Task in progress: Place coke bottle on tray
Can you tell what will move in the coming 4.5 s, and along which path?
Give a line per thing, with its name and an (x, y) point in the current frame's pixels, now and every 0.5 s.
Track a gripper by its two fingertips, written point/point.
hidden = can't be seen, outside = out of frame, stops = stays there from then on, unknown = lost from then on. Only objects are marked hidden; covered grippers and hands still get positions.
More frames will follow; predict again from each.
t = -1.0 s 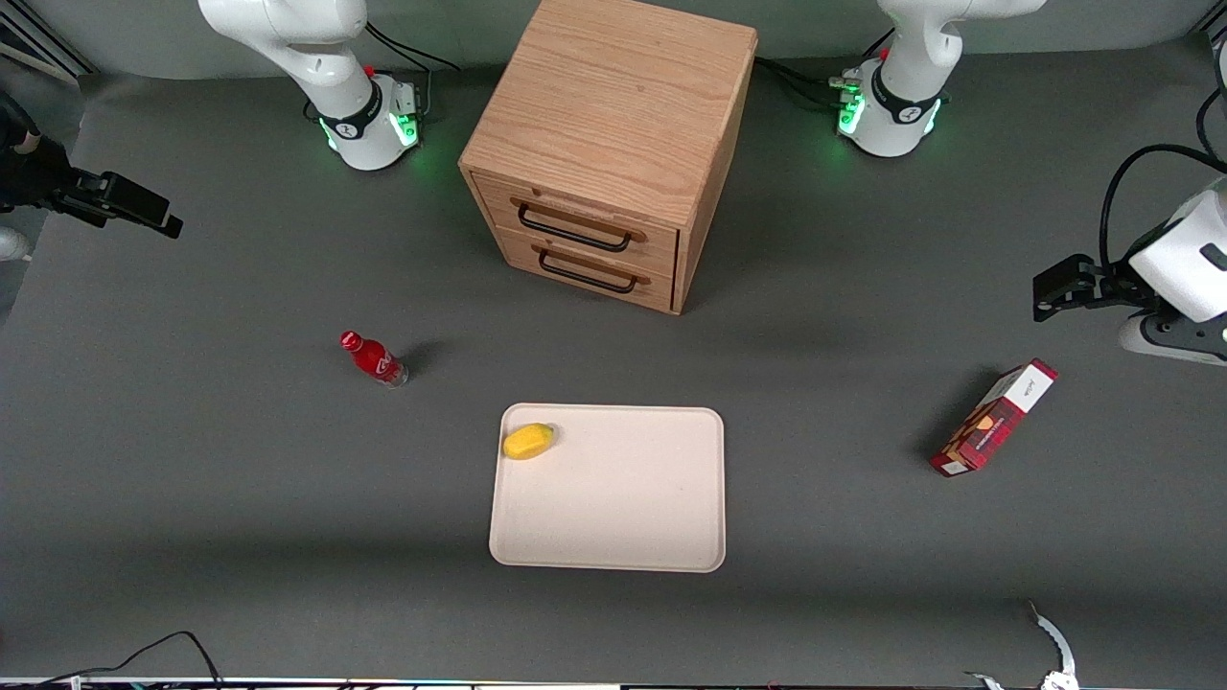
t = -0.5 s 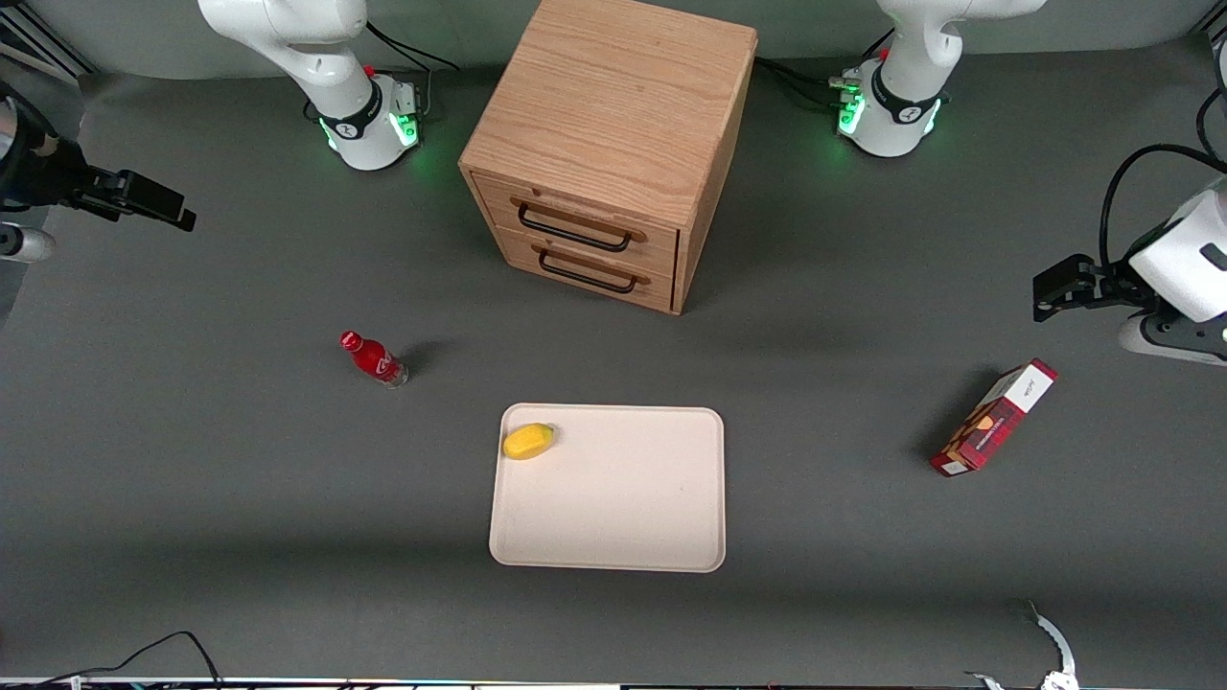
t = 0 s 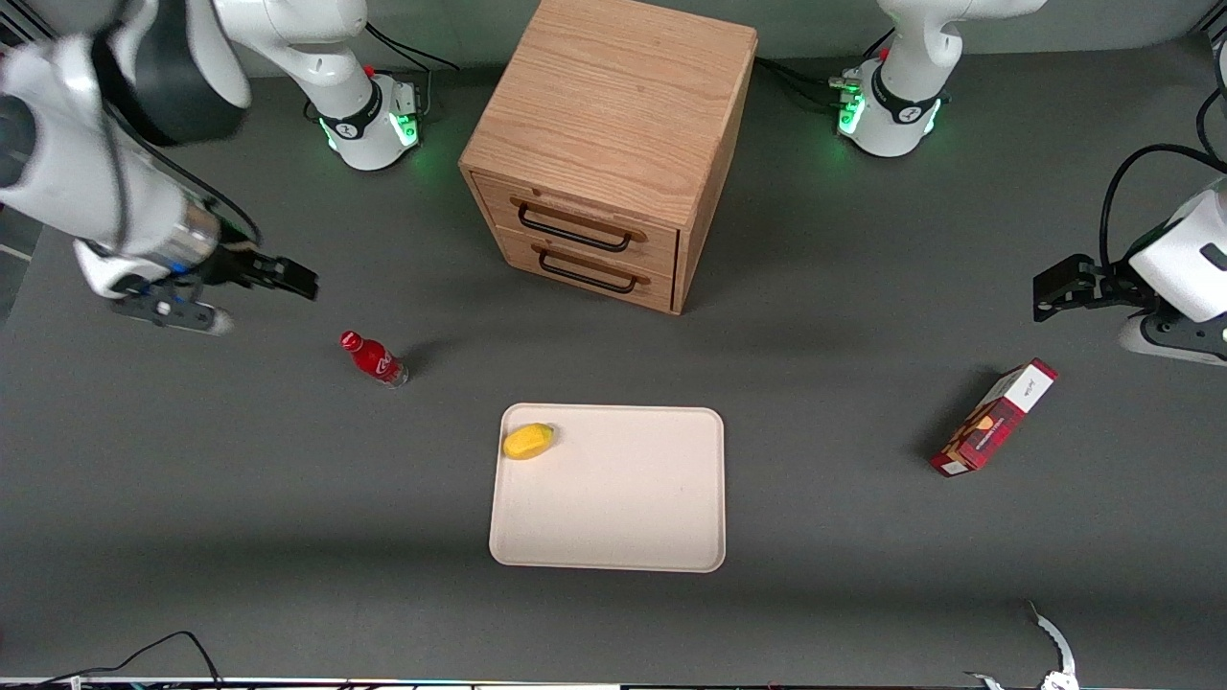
red coke bottle: (376, 358) (376, 358) (379, 360) (367, 354) (307, 324) (370, 370) (476, 457) (505, 486) (509, 494) (512, 498)
gripper: (252, 281)/(311, 291) (314, 332)/(362, 345) (342, 345)/(375, 354) (351, 343)/(369, 347) (264, 303)/(287, 305) (317, 340)/(341, 345) (454, 454)/(471, 467) (492, 478)/(507, 491) (477, 469)/(515, 503) (299, 332)/(370, 358)

